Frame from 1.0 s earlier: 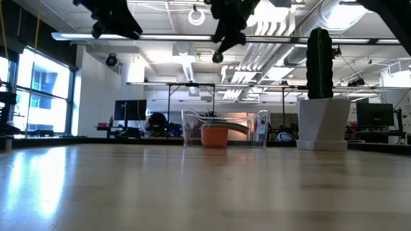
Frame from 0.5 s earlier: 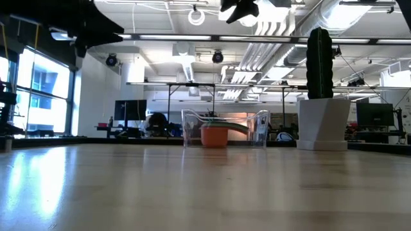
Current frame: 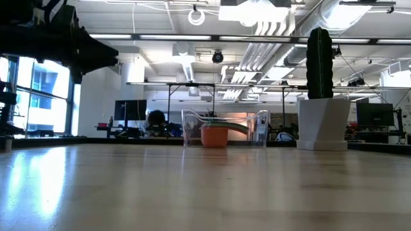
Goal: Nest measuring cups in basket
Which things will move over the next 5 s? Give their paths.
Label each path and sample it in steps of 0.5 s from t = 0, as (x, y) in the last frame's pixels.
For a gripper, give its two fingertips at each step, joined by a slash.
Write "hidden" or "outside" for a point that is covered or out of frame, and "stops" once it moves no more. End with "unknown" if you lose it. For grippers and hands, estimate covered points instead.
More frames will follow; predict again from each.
robot's left gripper: (118, 59)/(119, 53) (117, 72)/(118, 66) (117, 74)/(118, 68) (117, 74)/(118, 68) (116, 81)/(116, 77) (116, 80)/(116, 77) (117, 74)/(117, 71) (117, 75)/(117, 73) (115, 81)/(116, 79) stops
robot's right gripper: outside outside outside (301, 18)/(296, 38) (306, 61)/(304, 78) (308, 72)/(308, 87) (310, 54)/(310, 70) (315, 60)/(315, 74) stops

